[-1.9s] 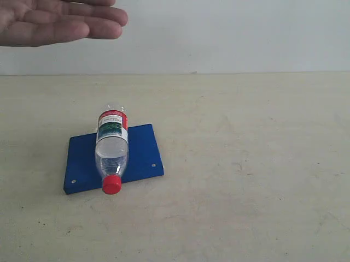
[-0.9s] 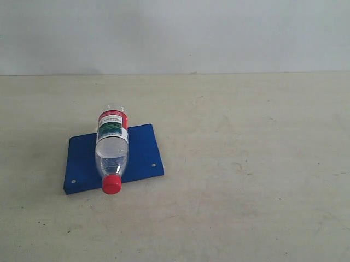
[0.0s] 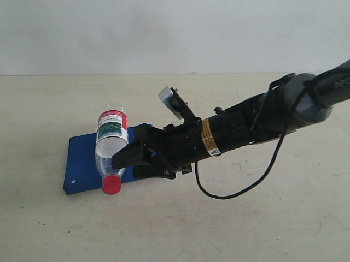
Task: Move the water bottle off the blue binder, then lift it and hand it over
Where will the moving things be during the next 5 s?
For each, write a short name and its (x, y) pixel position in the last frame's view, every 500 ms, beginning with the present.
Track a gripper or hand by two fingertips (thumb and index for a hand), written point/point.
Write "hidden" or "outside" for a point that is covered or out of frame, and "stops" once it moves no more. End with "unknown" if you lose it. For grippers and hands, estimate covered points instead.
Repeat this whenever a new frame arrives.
clear water bottle with red cap: (112, 146) (112, 146) (77, 144) (36, 141) (0, 135) hidden hidden hidden hidden hidden hidden
robot's right gripper: (112, 164)/(131, 174) (98, 186)/(118, 197) (72, 164)/(84, 173) (66, 167)/(66, 167) (81, 144)/(93, 138) (45, 52)/(45, 52) outside outside outside (326, 69)/(326, 69) (325, 69)/(325, 69)

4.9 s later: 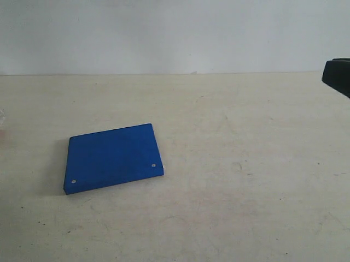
clear water bottle with red cap: hidden hidden hidden hidden (0, 127) (0, 129) (18, 122) (44, 112) (57, 117) (60, 114) (68, 111)
robot's left gripper: outside outside outside outside outside outside/(1, 104) outside/(8, 125) (18, 112)/(48, 112) (34, 135)/(62, 135) (42, 124)/(68, 121) (50, 112)/(79, 107)
robot's right gripper: (325, 69)/(325, 69) (325, 69)/(325, 69) (340, 61)/(340, 61) (343, 60)/(343, 60) (326, 69)/(326, 69) (292, 98)/(292, 98) (285, 107)/(285, 107) (293, 96)/(293, 96) (284, 107)/(284, 107) (284, 108)/(284, 108) (282, 111)/(282, 111)

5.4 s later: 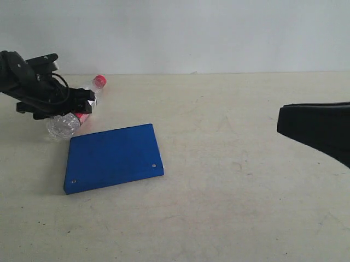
clear water bottle with red cap: (75, 110) (82, 109) (85, 105) (92, 83) (105, 54) (102, 57) (100, 60) stops
human hand: outside outside outside outside outside outside outside outside (142, 19)/(159, 25) (134, 23)/(149, 28) (137, 16)/(151, 20)
robot's left gripper: (65, 113)/(92, 108) (79, 92)/(105, 88) (86, 95)/(108, 93) (81, 51)/(101, 53) (92, 69)/(99, 70) (72, 39)/(97, 42) (15, 75)/(40, 78) outside/(5, 84) outside/(35, 130) (17, 178)/(54, 165) (54, 165)/(84, 148)
robot's right gripper: (277, 118)/(277, 118) (273, 126)/(273, 126) (267, 140)/(267, 140) (268, 138)/(268, 138) (269, 136)/(269, 136) (269, 136)/(269, 136) (273, 116)/(273, 116) (214, 141)/(227, 148) (191, 128)/(207, 140) (185, 136)/(200, 148) (181, 134)/(194, 146)

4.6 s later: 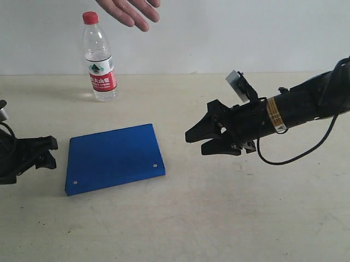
blue binder: (114, 159) (114, 159) (131, 152) (139, 139) (141, 131) (142, 129) (144, 127) (149, 126) (155, 121) (157, 111) (162, 111)
human hand: (132, 24)/(147, 29) (137, 14)/(152, 19) (135, 10)/(150, 15) (136, 2)/(151, 4) (136, 0)/(151, 1) (123, 1)/(139, 4) outside (105, 1)/(119, 3) (105, 2)/(119, 4) (104, 5)/(118, 7) (104, 9)/(118, 10)
robot's left gripper: (19, 177)/(55, 163) (63, 168)/(92, 150) (89, 167)/(112, 147) (123, 137)/(125, 134) (121, 134)/(122, 132) (123, 128)/(124, 126) (124, 127)/(124, 125) (125, 125)/(126, 123) (135, 128)/(136, 126) (137, 107)/(137, 105) (142, 115)/(142, 114)
robot's right gripper: (185, 139)/(200, 151) (180, 133)/(193, 145) (163, 142)/(176, 153) (165, 138)/(178, 149) (186, 106)/(196, 117) (207, 49)/(215, 55) (181, 39)/(183, 38) (257, 66)/(261, 71) (165, 130)/(181, 155) (143, 148)/(162, 174) (152, 123)/(168, 152)

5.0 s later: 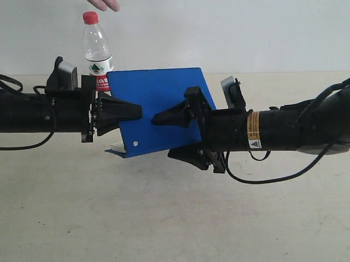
blue binder: (163, 111) (159, 123) (158, 128) (160, 131) (190, 121) (208, 122) (161, 115) (138, 57) (141, 35) (143, 13) (126, 6)
human hand: (104, 9)/(118, 10) (109, 5)/(121, 5) (112, 3)/(123, 3) (110, 4)/(122, 3) (109, 3)/(121, 3) outside (110, 28)/(137, 22) (111, 49)/(131, 32) (114, 30)/(132, 27) (116, 10)/(133, 23) (116, 0)/(134, 25)
robot's left gripper: (143, 117)/(143, 115) (145, 134)/(149, 127) (143, 149)/(150, 138) (94, 126)/(100, 112) (81, 124)/(82, 123) outside outside outside outside outside outside
robot's right gripper: (153, 119)/(168, 149) (162, 104)/(174, 135) (174, 120)/(177, 129) (182, 130)/(188, 137) (179, 111)/(186, 112) (201, 96)/(210, 92) (147, 96)/(156, 87) (129, 25)/(140, 18) (123, 11)/outside outside (316, 148)/(317, 147)

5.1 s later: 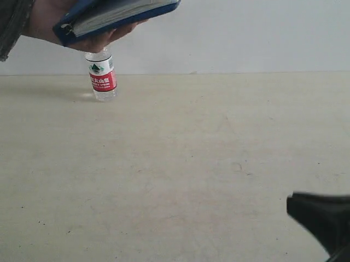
blue binder: (118, 8) (142, 28) (161, 45) (163, 55) (165, 66) (167, 60) (170, 47) (129, 56) (129, 92) (160, 134) (194, 158)
human hand: (115, 0)/(134, 26) (144, 9)/(140, 35) (166, 19)/(145, 43) (167, 29)/(148, 52) (168, 39)/(150, 60) (166, 31)/(150, 55) (162, 13)/(150, 45) (115, 21)/(103, 55) (113, 54)/(100, 86) (146, 95)/(132, 121) (186, 120)/(170, 147)
robot's right gripper: (291, 200)/(292, 199) (262, 241)/(262, 241) (263, 241)/(264, 241) outside outside outside outside stops

